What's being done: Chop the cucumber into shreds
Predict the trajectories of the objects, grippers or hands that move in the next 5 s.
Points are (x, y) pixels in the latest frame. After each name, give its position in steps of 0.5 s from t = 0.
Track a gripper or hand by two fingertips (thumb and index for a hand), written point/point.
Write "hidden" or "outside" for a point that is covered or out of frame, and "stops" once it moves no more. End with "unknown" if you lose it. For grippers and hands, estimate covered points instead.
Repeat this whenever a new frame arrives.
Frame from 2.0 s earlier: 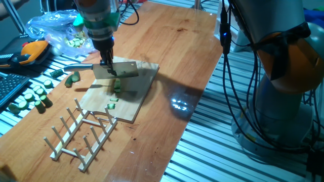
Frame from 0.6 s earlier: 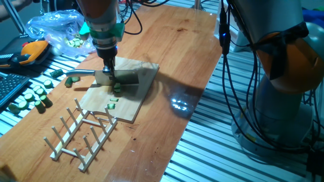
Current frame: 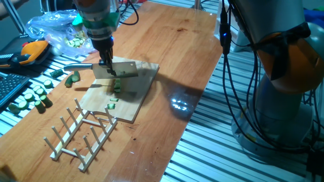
steel cleaver: (105, 70) (106, 71) (106, 75) (106, 70) (106, 70) (108, 69) (111, 69) stops
black robot gripper: (110, 72)/(111, 68) (110, 73)/(111, 70) (111, 77)/(112, 73) (110, 72)/(111, 68) (111, 72)/(112, 68) (113, 71)/(114, 68) (116, 72)/(117, 68) stops

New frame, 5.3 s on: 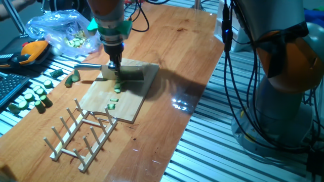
steel cleaver: (112, 72) (108, 68) (106, 69) (108, 73) (108, 74) (106, 72) (107, 74) (108, 77) (110, 79) (108, 77) (102, 69)
black robot gripper: (117, 74)/(118, 71) (113, 71)/(114, 68) (111, 72)/(112, 69) (112, 77)/(113, 73) (112, 77)/(113, 74) (110, 74)/(111, 71) (112, 77)/(113, 73) (113, 79)/(114, 76) (115, 82)/(116, 79) (113, 80)/(114, 76) (107, 73)/(108, 70)

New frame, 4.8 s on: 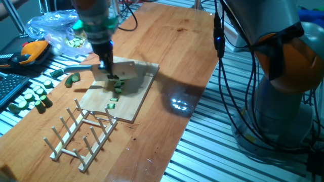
steel cleaver: (104, 71) (99, 66) (100, 63) (93, 66) (89, 65) (91, 62) (91, 61) (91, 62) (90, 62) (87, 65) (84, 74)
black robot gripper: (109, 74)/(110, 71) (104, 71)/(105, 68) (103, 70)/(105, 67) (95, 72)/(98, 69) (91, 72)/(94, 68) (93, 69)/(96, 66) (94, 68)/(97, 65) (93, 68)/(96, 65) (92, 69)/(95, 66) (88, 71)/(91, 68) (84, 79)/(87, 76)
human hand: outside outside outside outside outside (50, 69)/(52, 74) (82, 71)/(80, 76) (88, 71)/(87, 76) (85, 75)/(89, 80) (77, 83)/(86, 86) outside

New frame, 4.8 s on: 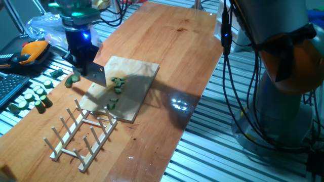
steel cleaver: (84, 69) (84, 81) (76, 92) (76, 97) (77, 101) (79, 105) (83, 109) (85, 113) (86, 111) stops
black robot gripper: (84, 75)/(87, 71) (84, 86)/(87, 83) (80, 99)/(83, 96) (80, 104)/(83, 100) (81, 108)/(83, 105) (82, 112)/(85, 109) (86, 115)/(88, 112) (86, 120)/(89, 116) (81, 109)/(92, 103) (87, 96)/(93, 92) (89, 81)/(93, 80)

